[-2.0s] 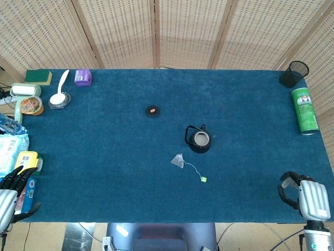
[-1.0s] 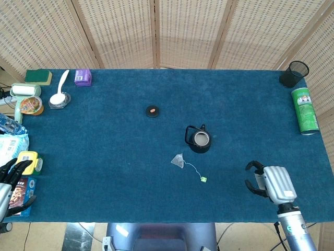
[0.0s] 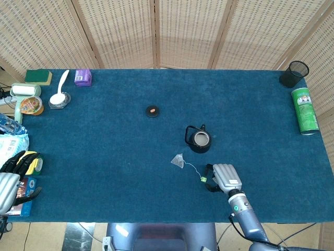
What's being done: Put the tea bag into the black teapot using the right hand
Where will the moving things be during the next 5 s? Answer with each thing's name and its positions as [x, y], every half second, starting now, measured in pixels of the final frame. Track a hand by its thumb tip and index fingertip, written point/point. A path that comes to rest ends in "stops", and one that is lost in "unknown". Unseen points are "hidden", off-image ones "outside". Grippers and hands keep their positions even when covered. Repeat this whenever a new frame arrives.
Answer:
left robot hand: [41, 188]/[40, 154] [39, 189]/[38, 154] [38, 189]/[36, 155] [38, 189]/[35, 155] [37, 189]/[34, 155] [35, 189]/[33, 155] [35, 189]/[33, 155] [35, 189]/[32, 155] [35, 189]/[33, 155] [41, 193]/[39, 158] [43, 196]/[42, 161]
right robot hand: [206, 185]/[205, 175] [203, 184]/[202, 176] [204, 183]/[203, 177] [204, 183]/[205, 177] [204, 182]/[205, 178] [204, 181]/[205, 178] [204, 180]/[205, 178] [205, 179]/[207, 177] [207, 177]/[209, 175] [210, 170]/[212, 167] [210, 159]/[212, 157]

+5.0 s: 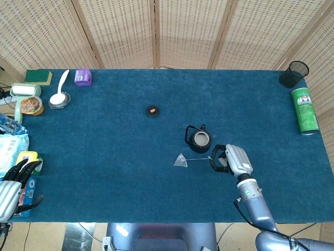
tea bag with string and tag: [182, 161] [211, 158] [200, 148] [206, 138] [202, 137] stops
left robot hand: [43, 196]/[42, 161] [43, 198]/[41, 164] [40, 198]/[38, 164] [39, 198]/[37, 165] [38, 199]/[36, 166] [42, 199]/[39, 165] [43, 199]/[41, 165] [43, 199]/[41, 165] [42, 199]/[40, 166] [40, 200]/[38, 166] [38, 200]/[36, 167]
right robot hand: [210, 160]/[212, 158] [212, 145]/[213, 143] [212, 132]/[214, 129] [213, 127]/[215, 125] [210, 132]/[212, 130] [220, 145]/[221, 142] [226, 156]/[223, 149] [225, 160]/[219, 144] [220, 155]/[212, 137] [215, 153]/[207, 135] [211, 153]/[203, 136]

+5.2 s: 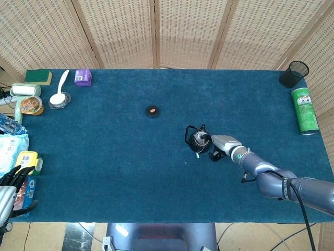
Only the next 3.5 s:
right robot hand: [210, 153]/[201, 138] [206, 155]/[200, 139] [204, 155]/[198, 139] [208, 155]/[201, 139] [212, 152]/[204, 135] [220, 146]/[214, 126] [242, 145]/[240, 121] [260, 150]/[261, 125]

